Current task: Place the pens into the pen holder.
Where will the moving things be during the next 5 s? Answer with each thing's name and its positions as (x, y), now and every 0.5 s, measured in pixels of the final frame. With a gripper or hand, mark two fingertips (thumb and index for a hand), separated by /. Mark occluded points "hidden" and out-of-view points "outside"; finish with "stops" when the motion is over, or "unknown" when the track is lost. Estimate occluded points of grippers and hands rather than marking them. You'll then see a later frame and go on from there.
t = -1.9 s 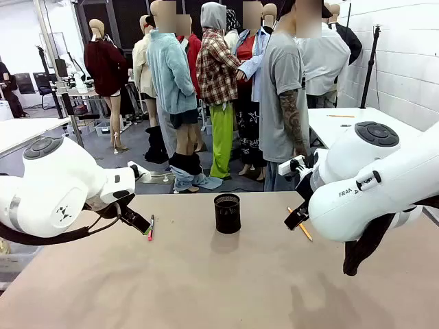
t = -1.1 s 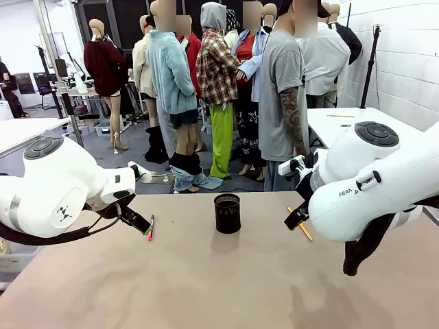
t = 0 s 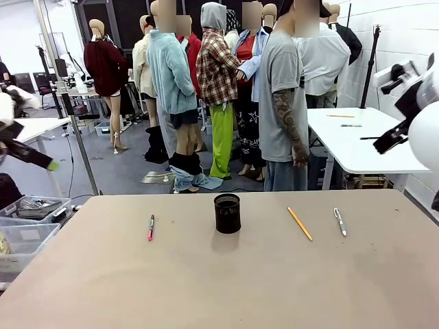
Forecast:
silver pen: (340, 221) (340, 221) (340, 221) (340, 221) (340, 221) (340, 221) (340, 221) (340, 221) (340, 222) (333, 213) (300, 195)
white and grey pen: (351, 125) (351, 125) (351, 125) (351, 125) (355, 119) (341, 103) (337, 97) (338, 97) (338, 98) (339, 99) hidden
hand on the left: (307, 162)/(303, 167) (327, 131)/(324, 136) (342, 124)/(343, 127) (346, 125)/(351, 126) (353, 119)/(355, 121) (338, 101)/(339, 105) (335, 96)/(337, 101) (336, 97)/(338, 102) (336, 99)/(337, 103) (335, 100)/(337, 104) outside
robot's left gripper: (59, 168)/(33, 155) (42, 167)/(16, 155) stops
robot's right gripper: (411, 133)/(377, 151) (422, 138)/(385, 155) (383, 198)/(356, 211) (378, 215)/(351, 227) (369, 218)/(344, 230) (357, 206)/(333, 215) (353, 215)/(329, 222) (349, 219)/(330, 223) (341, 221)/(335, 222) (334, 218)/(332, 219) (299, 185)/(297, 187)

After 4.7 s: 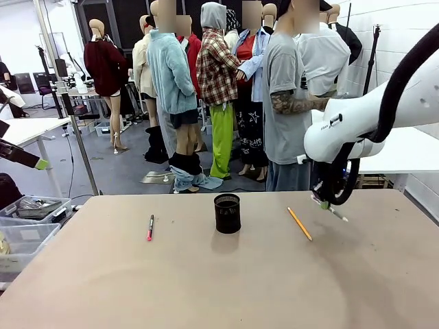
silver pen: (329, 208) (281, 186) (241, 170) (233, 177) (225, 185) (223, 196) (224, 209) stops
hand on the left: (335, 100)/(337, 105) outside outside outside (346, 127)/(348, 131) (349, 126)/(351, 130) (353, 126)/(355, 130) outside outside outside (296, 108)/(300, 112)
hand on the right: (324, 98)/(329, 101) outside outside outside (334, 108)/(338, 111) outside outside outside outside outside outside
robot's right gripper: (325, 207)/(323, 208) (274, 174)/(272, 176) (239, 168)/(240, 170) (224, 176)/(226, 178) (217, 183)/(218, 185) (220, 188)/(221, 190) (226, 185)/(231, 191) (267, 179)/(268, 189) (306, 189)/(298, 198) (313, 195)/(299, 202) (303, 204)/(289, 210)

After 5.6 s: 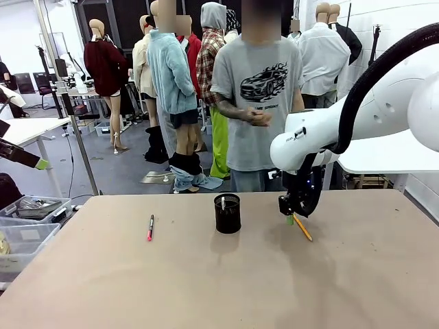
orange pencil: (300, 224) (300, 224) (300, 224) (290, 213) (277, 199) (270, 191) (265, 185) (285, 173) (368, 175) (405, 180) (332, 163)
orange pencil: (258, 117) (236, 126) (229, 125) (209, 129) (186, 135) (186, 137) (191, 139) (224, 180) (227, 200) (228, 208) (228, 208)
white and grey pen: hidden hidden (230, 126) (212, 132) (190, 138) (190, 144) (197, 149) (224, 182) (227, 202) (227, 210) (226, 210)
black pen with blue end: hidden hidden hidden hidden hidden hidden hidden (224, 182) (229, 201) (230, 211) (230, 211)
hand on the left: (262, 112)/(271, 117) (243, 126)/(250, 129) (225, 119)/(226, 126) (204, 123)/(202, 129) (182, 131)/(179, 135) (183, 132)/(180, 137) (189, 132)/(186, 138) (228, 169)/(226, 180) (237, 177)/(225, 187) (223, 178)/(207, 181) (189, 190)/(185, 196)
hand on the right: outside outside outside outside (265, 188)/(270, 194) (269, 188)/(273, 194) (274, 188)/(277, 194) (287, 182)/(290, 190) (288, 188)/(292, 194) (281, 189)/(286, 195) (267, 190)/(272, 196)
robot's right gripper: (304, 217)/(289, 223) (301, 222)/(292, 226) (298, 224)/(296, 224) (295, 223)/(293, 224) (280, 205)/(280, 206) (264, 188)/(264, 189) (264, 188)/(265, 189) (281, 178)/(282, 179) (375, 176)/(375, 178) (418, 185)/(417, 186) (327, 167)/(326, 168)

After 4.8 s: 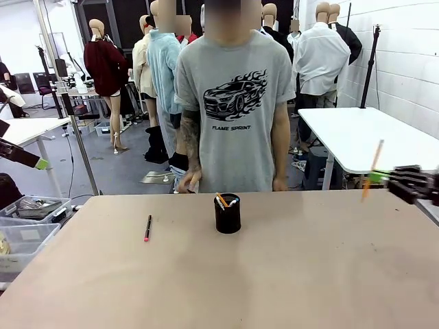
orange pencil: (372, 171) (285, 154) (251, 151) (238, 162) (228, 175) (227, 182) (228, 192) (229, 197) (230, 201) stops
hand on the left: (192, 187)/(186, 193) (185, 193)/(183, 199) (181, 192)/(176, 199) (187, 191)/(181, 198) (196, 191)/(190, 198) (206, 190)/(200, 197) (209, 189)/(203, 196) (208, 190)/(202, 196) (206, 192)/(200, 198) stops
hand on the right: (274, 190)/(279, 196) (259, 190)/(264, 197) (258, 189)/(263, 196) (262, 189)/(267, 196) (269, 189)/(274, 195) (278, 188)/(282, 195) (281, 188)/(285, 194) (280, 189)/(284, 195) (278, 190)/(282, 196) stops
robot's right gripper: (365, 173)/(365, 175) (284, 156)/(284, 157) (248, 152)/(248, 153) (234, 165)/(235, 166) (224, 178)/(224, 179) (225, 183)/(226, 184) (228, 193)/(228, 194) (226, 195)/(228, 198) (240, 180)/(243, 185) (312, 179)/(310, 186) (375, 202)/(366, 205)

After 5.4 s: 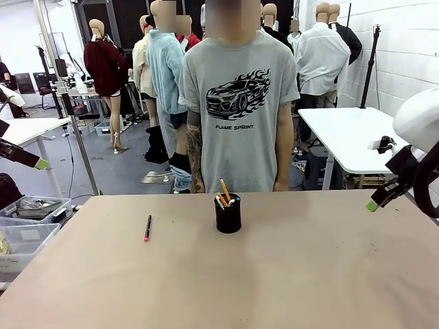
black marker with red cap: (148, 228) (148, 228) (148, 228) (148, 228) (148, 228) (148, 228) (148, 228) (148, 228) (148, 228) (148, 228) (152, 217)
robot's left gripper: (42, 165)/(17, 153) (43, 165)/(18, 153) (88, 157)/(66, 148) (138, 175)/(116, 171) (144, 185)/(120, 182) (154, 211)/(129, 212) (160, 224)/(135, 225) (159, 229)/(135, 229) (154, 231)/(140, 231) (148, 231)/(145, 231) (152, 228)/(149, 228)

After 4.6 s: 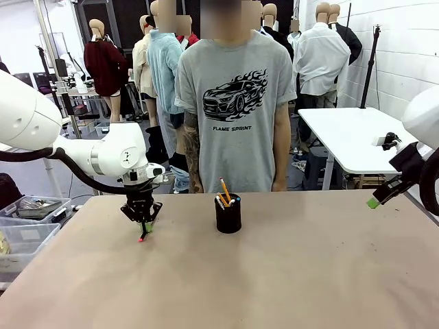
black marker with red cap: (148, 228) (153, 215) (161, 200) (175, 187) (191, 179) (208, 176) (222, 174) (222, 181) (222, 188) (223, 201) (224, 208)
robot's left gripper: (148, 231)/(145, 231) (152, 222)/(150, 222) (164, 197)/(162, 196) (168, 195)/(166, 195) (198, 178)/(197, 178) (217, 177)/(217, 176) (224, 180)/(225, 179) (224, 186)/(224, 185) (223, 191)/(224, 190) (222, 192)/(224, 189) (211, 184)/(215, 180)

